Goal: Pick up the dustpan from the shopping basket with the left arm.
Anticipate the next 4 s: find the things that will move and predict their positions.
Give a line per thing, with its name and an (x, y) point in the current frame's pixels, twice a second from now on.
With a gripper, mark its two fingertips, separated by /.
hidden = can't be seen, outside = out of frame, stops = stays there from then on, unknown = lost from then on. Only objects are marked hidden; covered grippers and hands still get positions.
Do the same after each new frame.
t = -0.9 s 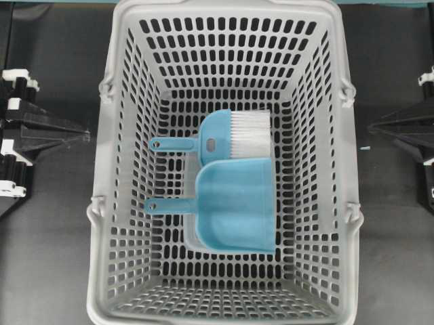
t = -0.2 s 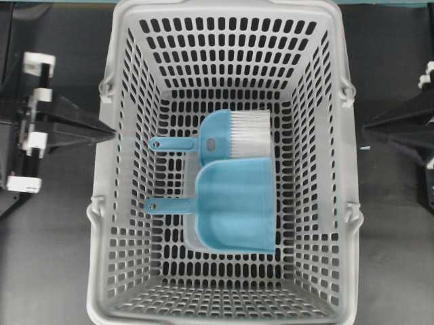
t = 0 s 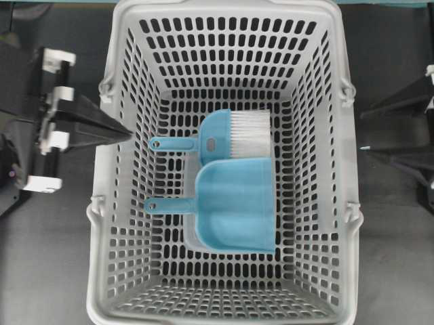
blue dustpan: (222, 206) (222, 206) (222, 206) (224, 206) (226, 206) (233, 170) (231, 160) stops
robot's left gripper: (136, 135)/(135, 140) (182, 135)/(177, 178) (193, 173)/(184, 224) (185, 179)/(181, 225) (188, 194)/(187, 212) (194, 157)/(193, 179) (186, 151)/(184, 174) stops
robot's right gripper: (380, 158)/(377, 105) (388, 161)/(383, 102) (398, 165)/(391, 105) (402, 165)/(394, 106) (401, 166)/(393, 108) (406, 165)/(397, 108) (410, 164)/(400, 107) (411, 167)/(400, 110) (411, 169)/(400, 111)

